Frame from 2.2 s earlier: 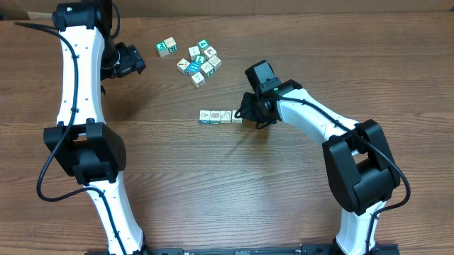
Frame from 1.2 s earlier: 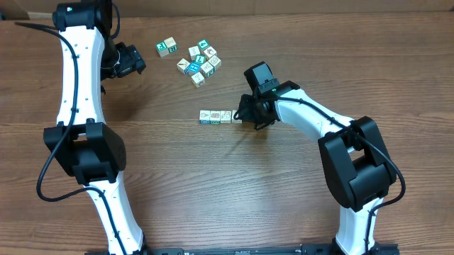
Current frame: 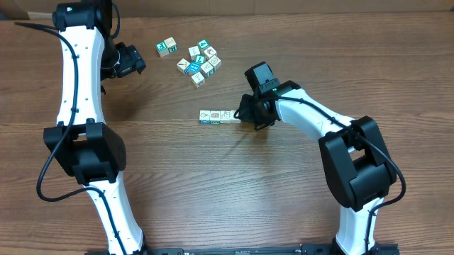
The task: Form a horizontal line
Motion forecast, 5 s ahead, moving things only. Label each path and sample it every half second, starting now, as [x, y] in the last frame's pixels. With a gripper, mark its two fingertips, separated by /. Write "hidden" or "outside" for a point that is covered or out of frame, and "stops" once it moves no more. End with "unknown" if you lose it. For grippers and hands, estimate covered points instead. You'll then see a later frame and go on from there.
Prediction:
robot's right gripper: [247, 116]/[247, 116] [249, 114]/[249, 114] [255, 100]/[255, 100] [264, 57]/[264, 57] [243, 85]/[243, 85] [237, 93]/[237, 93] [239, 98]/[239, 98] stops

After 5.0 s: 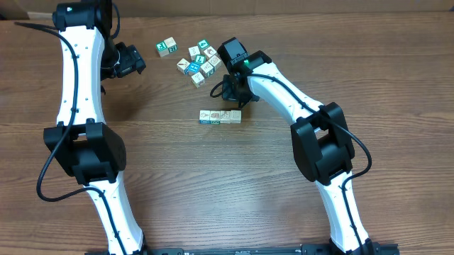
robot's right gripper: [236, 96]/[236, 96] [237, 98]/[237, 98] [236, 99]/[236, 99] [236, 102]/[236, 102] [237, 104]/[237, 104] [238, 105]/[238, 105] [238, 107]/[238, 107] [237, 107]/[237, 107] [237, 107]/[237, 107] [238, 108]/[238, 108] [237, 97]/[237, 97]

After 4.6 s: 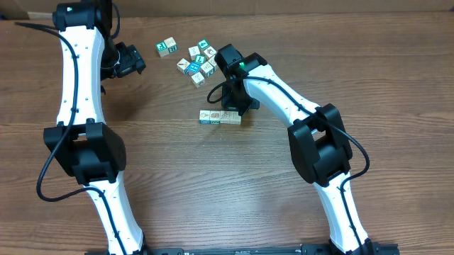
robot's right gripper: [237, 108]/[237, 108] [240, 94]/[240, 94] [258, 88]/[288, 91] [257, 83]/[287, 86] [257, 83]/[287, 86] [216, 59]/[254, 57] [255, 37]/[301, 34] [317, 65]/[361, 53] [340, 129]/[387, 111] [336, 144]/[379, 131] [316, 144]/[351, 139]

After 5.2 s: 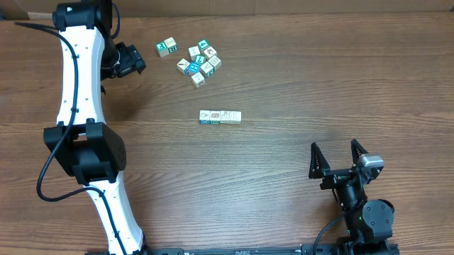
robot's left gripper: [107, 91]/[138, 74] [107, 91]/[138, 74] [107, 91]/[138, 74] [107, 91]/[138, 74] [115, 88]/[147, 72] [96, 72]/[133, 51] [91, 74]/[131, 52] [103, 95]/[140, 74] [134, 89]/[169, 76] [151, 102]/[184, 96] [149, 123]/[181, 121]

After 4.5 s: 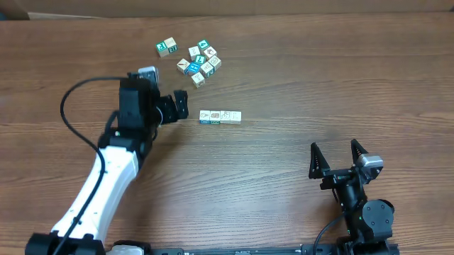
robot's left gripper: [151, 102]/[184, 96] [149, 123]/[181, 121] [140, 143]/[172, 140] [136, 147]/[169, 145] [128, 151]/[162, 148] stops

